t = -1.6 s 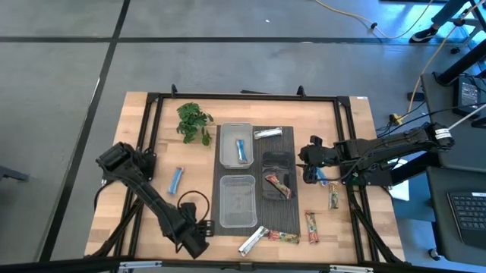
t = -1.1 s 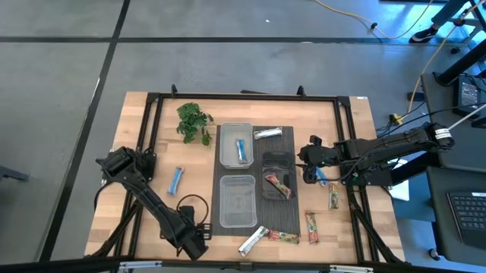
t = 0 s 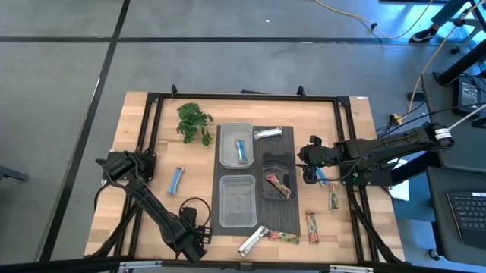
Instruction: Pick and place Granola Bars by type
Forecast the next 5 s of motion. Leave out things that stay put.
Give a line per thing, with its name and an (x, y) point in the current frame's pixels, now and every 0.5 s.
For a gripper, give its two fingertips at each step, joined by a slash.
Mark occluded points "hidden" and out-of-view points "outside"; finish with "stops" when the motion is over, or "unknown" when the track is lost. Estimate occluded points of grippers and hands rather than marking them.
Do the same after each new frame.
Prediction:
brown-green granola bar: hidden hidden hidden (205, 201) (228, 194) (234, 197) (235, 199) hidden hidden hidden (245, 198)
robot's left gripper: (186, 230)/(198, 232) (189, 230)/(195, 232) (191, 229)/(196, 230) (205, 204)/(210, 205) (234, 186)/(237, 188) (235, 191)/(239, 193) (237, 192)/(240, 194) (236, 192)/(241, 195) (237, 169)/(241, 175) (237, 161)/(239, 169) (228, 167)/(230, 175)
robot's right gripper: (296, 165)/(297, 156) (296, 165)/(297, 156) (295, 165)/(297, 156) (295, 165)/(297, 156) (295, 165)/(296, 155) (295, 165)/(296, 155) (295, 165)/(296, 155) (294, 165)/(296, 156) (293, 161)/(296, 152) (302, 148)/(307, 140) (300, 150)/(306, 143)

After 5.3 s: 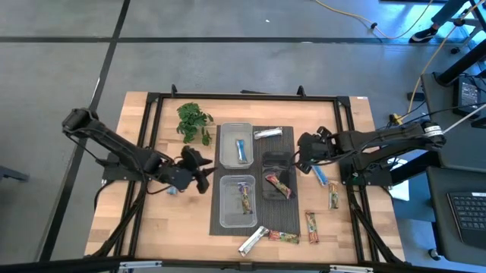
robot's right gripper: (299, 153)/(304, 145) (303, 154)/(308, 146) (302, 153)/(307, 145) (291, 159)/(293, 149) (292, 148)/(293, 139) (286, 145)/(288, 135) (278, 125)/(280, 116) (270, 130)/(269, 122) (270, 134)/(269, 125) (270, 136)/(268, 124) (269, 140)/(268, 129)

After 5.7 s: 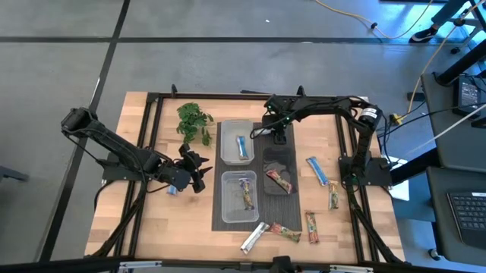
silver granola bar: (268, 130) (269, 130) (262, 123) (255, 125) (248, 129) (242, 133) (240, 138) (240, 143) stops
robot's left gripper: (210, 160)/(213, 167) (210, 160)/(213, 167) (210, 160)/(213, 167) (210, 160)/(213, 167) (210, 160)/(213, 167) (210, 160)/(213, 167) (210, 160)/(213, 167) (210, 160)/(213, 167) (211, 167)/(213, 174) (211, 166)/(214, 175) (210, 174)/(212, 186)
robot's right gripper: (270, 134)/(270, 129) (271, 135)/(270, 131) (265, 127)/(265, 123) (245, 133)/(247, 129) (243, 138)/(244, 135) (242, 138)/(243, 134) (240, 140)/(242, 136) (249, 142)/(251, 134) (286, 152)/(286, 143) (293, 152)/(293, 143) (293, 152)/(293, 143)

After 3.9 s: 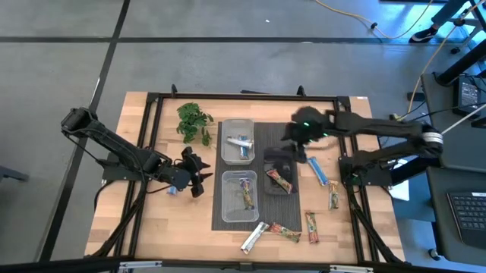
red granola bar with bluish foil back: (175, 180) (175, 180) (175, 180) (175, 180) (175, 180) (175, 180) (175, 180) (176, 181) (180, 181) (200, 172) (231, 160)
robot's left gripper: (211, 167)/(213, 174) (211, 166)/(214, 174) (211, 174)/(213, 186) (189, 171)/(197, 177) (175, 172)/(186, 176) (173, 177)/(183, 181) (173, 177)/(184, 181) (174, 178)/(183, 181) (178, 178)/(182, 180) (196, 172)/(199, 174) (236, 157)/(238, 161)
robot's right gripper: (281, 150)/(281, 141) (293, 152)/(293, 143) (293, 152)/(293, 143) (293, 152)/(293, 143) (293, 152)/(293, 143) (292, 152)/(292, 143) (291, 150)/(291, 142) (291, 150)/(291, 142) (291, 150)/(291, 142) (290, 150)/(291, 141) (288, 158)/(286, 150)

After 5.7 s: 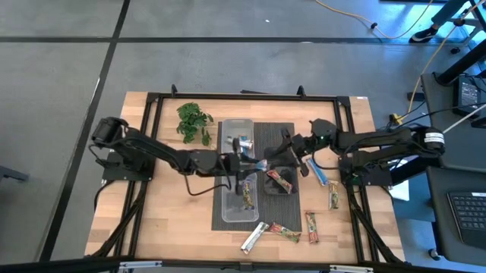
red granola bar with bluish foil back: (260, 165) (265, 162) (265, 162) (265, 162) (265, 162) (265, 161) (267, 161) (271, 161) (278, 161) (280, 161) (280, 165)
robot's left gripper: (264, 162)/(264, 167) (269, 160)/(269, 165) (269, 159)/(269, 164) (269, 158)/(269, 163) (269, 158)/(269, 163) (269, 158)/(269, 163) (268, 155)/(269, 168) (258, 149)/(263, 160) stops
robot's right gripper: (274, 166)/(270, 157) (269, 169)/(265, 154) (268, 171)/(264, 154) (260, 171)/(257, 154) (257, 168)/(255, 157) (256, 166)/(255, 159) (258, 166)/(256, 160) (269, 170)/(268, 165) (280, 172)/(281, 168) (283, 173)/(285, 169) (283, 173)/(285, 169)

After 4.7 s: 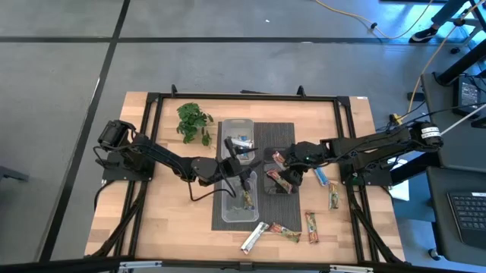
red granola bar with bluish foil back: (280, 162) (280, 168) (279, 174) (281, 174) (282, 174) (282, 174) (282, 173) (280, 171) stops
blue granola bar: (317, 171) (317, 171) (317, 171) (317, 171) (317, 171) (318, 171) (319, 170) (316, 162) (298, 149) (277, 149) (270, 154)
robot's left gripper: (259, 149)/(263, 160) (259, 149)/(263, 160) (259, 149)/(263, 160) (259, 149)/(263, 160) (259, 149)/(263, 160) (259, 149)/(263, 159) (259, 149)/(263, 159) (259, 149)/(263, 160) (259, 149)/(263, 160) (258, 148)/(263, 161) (266, 156)/(268, 174)
robot's right gripper: (283, 173)/(285, 169) (283, 174)/(285, 169) (286, 177)/(288, 170) (308, 164)/(314, 158) (313, 169)/(320, 163) (314, 171)/(321, 165) (316, 169)/(319, 166) (311, 166)/(313, 163) (291, 142)/(292, 139) (275, 157)/(274, 152) (268, 159)/(267, 155)

